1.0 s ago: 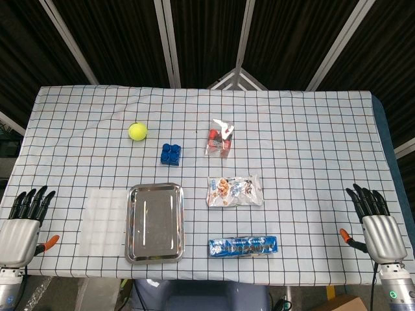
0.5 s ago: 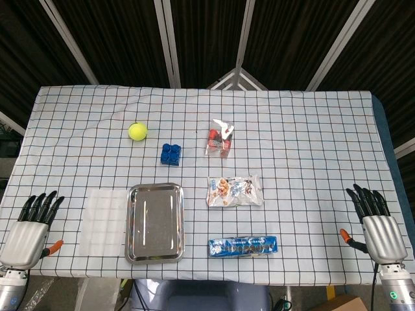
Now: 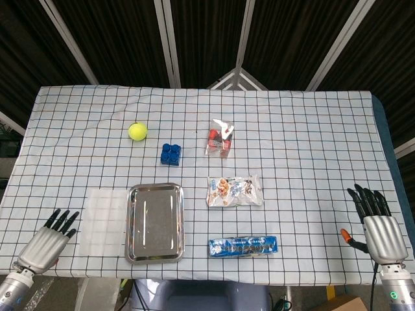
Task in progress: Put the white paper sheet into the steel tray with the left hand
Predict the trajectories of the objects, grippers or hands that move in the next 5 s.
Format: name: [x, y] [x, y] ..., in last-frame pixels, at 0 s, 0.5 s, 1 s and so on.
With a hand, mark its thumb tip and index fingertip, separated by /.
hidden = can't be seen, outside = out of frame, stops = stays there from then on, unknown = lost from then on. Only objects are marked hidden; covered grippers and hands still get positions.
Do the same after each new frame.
white paper sheet: [104, 222] [104, 222] [105, 220] [114, 213] [141, 201] [155, 211] [156, 225] stops
left robot hand: [58, 259]/[75, 230] [77, 251]/[91, 229] [95, 244]/[104, 234] [107, 238]/[115, 230] [133, 226]/[142, 217] [145, 238]/[154, 230] [148, 251]/[156, 246] [149, 251]/[157, 246] [147, 251]/[155, 244] [143, 253]/[161, 238] [119, 251]/[137, 220]

